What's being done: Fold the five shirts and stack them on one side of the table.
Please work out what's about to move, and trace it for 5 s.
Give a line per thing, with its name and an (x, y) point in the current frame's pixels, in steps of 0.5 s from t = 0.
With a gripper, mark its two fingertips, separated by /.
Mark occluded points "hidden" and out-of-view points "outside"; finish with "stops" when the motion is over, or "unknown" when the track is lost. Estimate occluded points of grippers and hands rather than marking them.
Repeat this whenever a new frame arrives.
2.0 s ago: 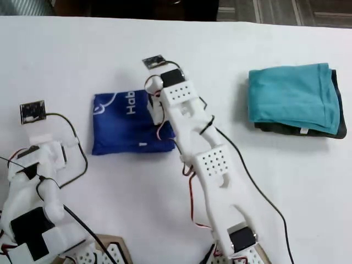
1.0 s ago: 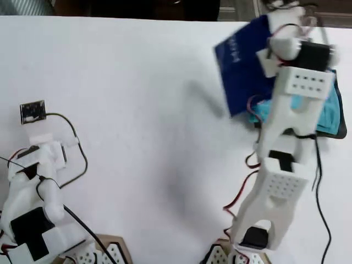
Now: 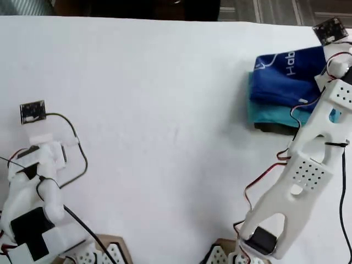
right gripper: (327, 78)/(332, 79) (327, 80)/(334, 81) (301, 59)/(315, 62) (257, 70)/(271, 75) (256, 77)/(270, 77) (267, 79)/(276, 79) (260, 79)/(271, 79) (254, 79)/(267, 79) (250, 79)/(264, 80) (258, 79)/(268, 79) (267, 80)/(275, 79)

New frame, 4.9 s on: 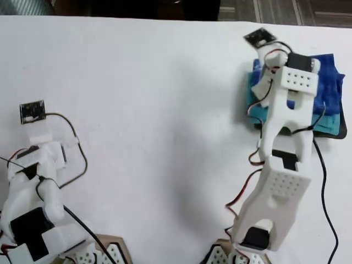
blue folded shirt with white print: (298, 84) (301, 84) (302, 86) (298, 90) (296, 91) (296, 91) (296, 91) (296, 91) (296, 93) (298, 99) (300, 99)
right gripper: (264, 80)/(272, 79) (281, 80)/(286, 79) (283, 82)/(288, 81) (278, 92)/(284, 90) (277, 91)/(288, 90) (304, 96)/(317, 95) (325, 101)/(337, 100) (332, 101)/(342, 101) (336, 104)/(345, 105) (335, 119)/(341, 118) (333, 112)/(338, 111)

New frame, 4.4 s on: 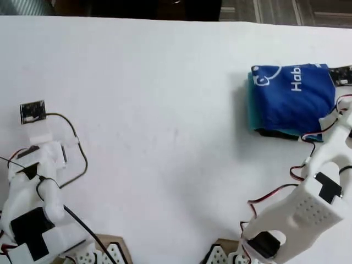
red shirt: hidden hidden hidden hidden hidden hidden hidden hidden hidden (17, 82) (34, 94)
left gripper: (47, 156)/(41, 158) (47, 156)/(41, 158) (47, 156)/(41, 158) (47, 156)/(41, 158) (47, 156)/(41, 158) (31, 159)/(25, 161) outside outside outside (15, 62)/(11, 64) (21, 73)/(16, 74)
right gripper: (335, 120)/(341, 119) (333, 113)/(339, 113) (331, 106)/(337, 106) (329, 99)/(334, 100) (323, 74)/(336, 79) (330, 72)/(343, 76) (323, 93)/(335, 96) (298, 125)/(313, 125) (273, 156)/(291, 154) (271, 155)/(288, 153) (269, 155)/(286, 153)

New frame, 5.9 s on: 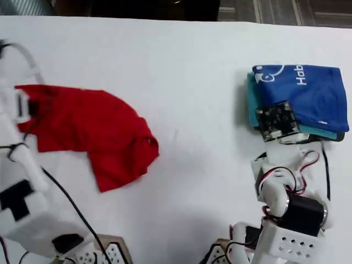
red shirt: (88, 129) (88, 129) (88, 129) (88, 129) (88, 129) (88, 129) (87, 129) (121, 110) (147, 108) stops
right gripper: (264, 156)/(282, 153) (210, 153)/(227, 147) (157, 150)/(172, 142) (127, 143)/(142, 134) (133, 129)/(148, 122) (139, 114)/(155, 110) (133, 129)/(139, 126) (185, 91)/(190, 90) (202, 85)/(217, 86) (122, 134)/(137, 125) (105, 150)/(123, 140)

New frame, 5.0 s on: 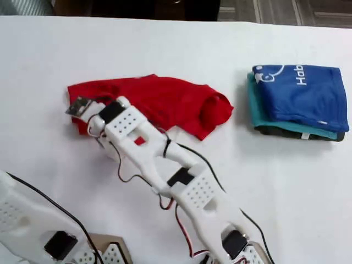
red shirt: (147, 108) (147, 108) (149, 107) (152, 107) (163, 118) (164, 119) (164, 119) (163, 119) stops
left gripper: outside outside outside outside (68, 139)/(43, 124) (99, 141)/(80, 123) (120, 135)/(104, 119) (122, 127)/(108, 113) (119, 129)/(105, 113) (117, 131)/(102, 114) (114, 134)/(102, 117)
right gripper: (105, 150)/(123, 140) (122, 144)/(127, 141) (142, 122)/(146, 119) (227, 88)/(232, 86) (254, 116)/(259, 114) (247, 119)/(252, 118) (247, 120)/(252, 118) (245, 123)/(250, 121) stops

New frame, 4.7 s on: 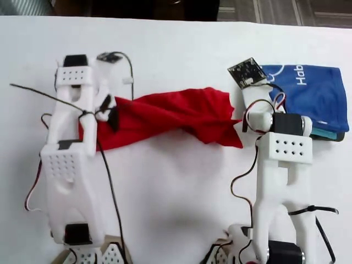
red shirt: (161, 118) (161, 118) (161, 118) (161, 118) (161, 117) (160, 113) (163, 116) (171, 156) (180, 210) (184, 183) (169, 162)
left gripper: (115, 132)/(101, 114) (108, 127)/(101, 117) (104, 122)/(101, 118) (105, 124)/(102, 120) (104, 119)/(101, 116) (96, 97)/(92, 94) (75, 85)/(71, 82) (45, 105)/(39, 101) (23, 129)/(14, 122) (21, 118)/(12, 111) (16, 98)/(7, 92)
right gripper: (245, 123)/(250, 121) (245, 123)/(250, 121) (245, 123)/(250, 121) (245, 123)/(250, 121) (246, 118)/(251, 116) (253, 100)/(259, 98) (273, 94)/(282, 89) (288, 108)/(302, 99) outside (335, 202)/(350, 195) (315, 114)/(335, 106)

